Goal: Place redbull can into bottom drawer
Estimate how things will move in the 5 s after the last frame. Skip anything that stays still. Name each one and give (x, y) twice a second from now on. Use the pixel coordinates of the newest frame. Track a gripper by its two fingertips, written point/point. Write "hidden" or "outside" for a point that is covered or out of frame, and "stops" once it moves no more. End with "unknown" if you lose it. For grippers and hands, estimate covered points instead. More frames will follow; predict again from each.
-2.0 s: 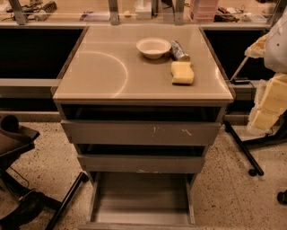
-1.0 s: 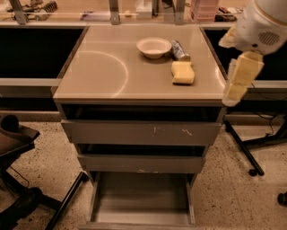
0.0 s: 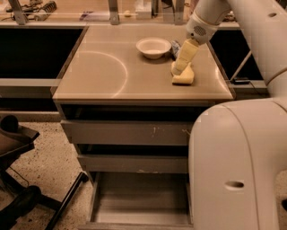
yellow sponge: (183, 73) (183, 73) (183, 73) (183, 73) (183, 73) (183, 73) (183, 73) (183, 73) (183, 73) (180, 72) (173, 71)
robot gripper: (176, 72)/(182, 40) (179, 65)/(185, 34) (183, 61)/(187, 32) (183, 54)/(189, 30) (183, 51)/(189, 29) (176, 53)/(182, 32) (171, 53)/(177, 35) (167, 58)/(174, 39) (164, 62)/(171, 43) (164, 61)/(172, 44) (168, 59)/(174, 46)

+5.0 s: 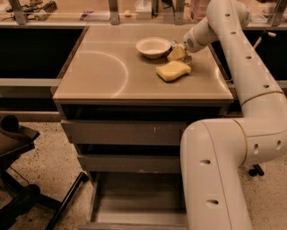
redbull can: (181, 53) (181, 49) (189, 39) (226, 27) (250, 31) (261, 40) (261, 48) (266, 72) (271, 96) (274, 112) (259, 126)
robot gripper: (168, 59)/(174, 46) (174, 54)/(180, 45) (183, 44)/(189, 35) (219, 33)/(225, 21) (244, 39)/(251, 26) (256, 48)/(264, 35) (256, 55)/(265, 43) (261, 80)/(271, 69) (267, 104)/(277, 94) (270, 121)/(281, 111) (255, 136)/(267, 125)

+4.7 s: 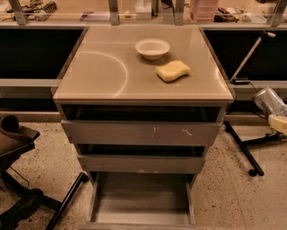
redbull can: (274, 112) (251, 132) (230, 156) (229, 157) (214, 165) (198, 174) (193, 177) (187, 181) (177, 190) (167, 198) (164, 201)
robot gripper: (270, 121)/(281, 111) (247, 143)/(261, 133) (226, 167)/(240, 156) (225, 167)/(239, 157) (210, 174)/(223, 165) (194, 182)/(206, 173) (189, 184)/(201, 176) (183, 189)/(194, 180) (174, 196)/(184, 188) (164, 204)/(173, 196) (161, 206)/(170, 198)

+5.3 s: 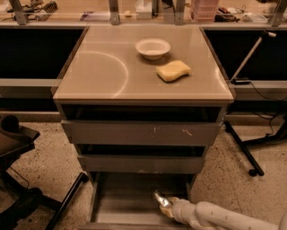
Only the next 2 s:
robot gripper: (161, 207)/(170, 199) (164, 206)/(173, 199) (165, 206)/(174, 199) stops

